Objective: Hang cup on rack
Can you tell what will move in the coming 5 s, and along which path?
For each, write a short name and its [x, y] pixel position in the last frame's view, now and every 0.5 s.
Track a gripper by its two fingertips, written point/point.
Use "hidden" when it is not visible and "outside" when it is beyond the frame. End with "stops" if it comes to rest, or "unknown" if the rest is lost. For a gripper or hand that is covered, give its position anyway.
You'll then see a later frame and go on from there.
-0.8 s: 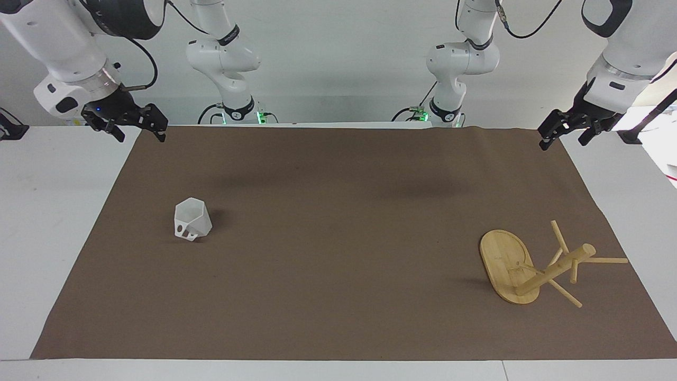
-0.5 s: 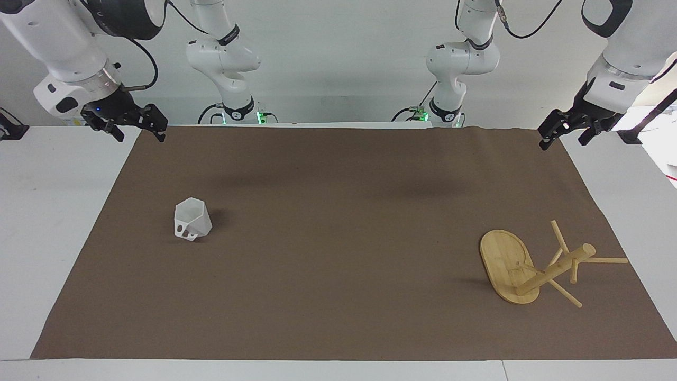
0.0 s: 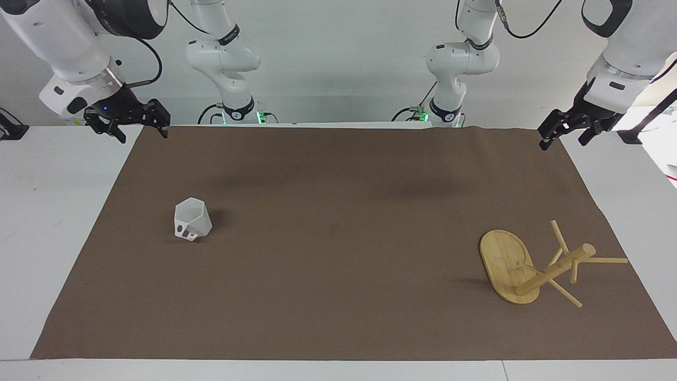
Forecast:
white faceted cup: [193, 219] [193, 219] [193, 219] [193, 219] [193, 219] [193, 219] [196, 218] [209, 212] [272, 204] [329, 203] [365, 196]
robot's left gripper: [545, 147]/[582, 142] [545, 147]/[582, 142] [545, 147]/[582, 142] [545, 147]/[582, 142] [545, 147]/[582, 142] [545, 147]/[582, 142] [544, 145]/[580, 141] [543, 145]/[579, 140] [508, 157]/[539, 146] [417, 169]/[435, 149] [368, 193]/[390, 174]
robot's right gripper: [126, 140]/[165, 135] [133, 171]/[161, 145] [134, 214]/[150, 184] [160, 225]/[168, 197] [179, 232]/[186, 205] [193, 234]/[198, 206] [206, 233]/[209, 207] [221, 227]/[222, 206] [283, 220]/[281, 197] [339, 219]/[336, 195] [373, 209]/[369, 186]

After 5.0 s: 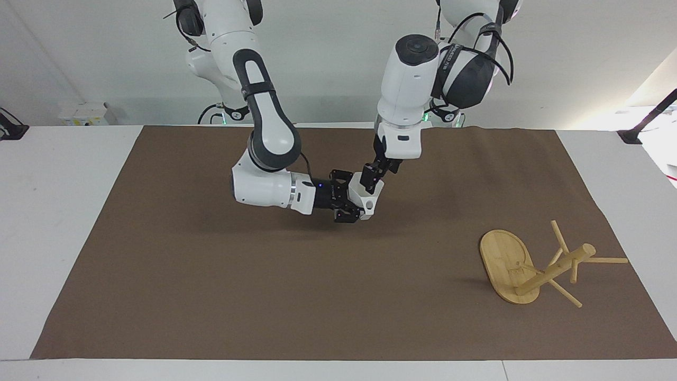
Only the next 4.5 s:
white faceted cup: [365, 196] [365, 196] [365, 197] [365, 199] [376, 206] [454, 236] [491, 250] [505, 255] [518, 272] [521, 276]
robot's left gripper: [370, 192]/[392, 173] [361, 191]/[389, 178] [366, 190]/[379, 184] [373, 190]/[375, 189] [383, 195]/[384, 194] [468, 220]/[468, 219] [498, 235]/[498, 234] [513, 239]/[513, 238] [522, 243]/[523, 234] [525, 204]/[535, 185]
robot's right gripper: [372, 210]/[368, 188] [371, 209]/[368, 186] [371, 210]/[368, 187] [367, 214]/[365, 190] [352, 217]/[349, 188] [236, 231]/[238, 202] [139, 199]/[164, 171] [115, 145]/[155, 130] [125, 129]/[165, 127] [126, 124]/[167, 123]

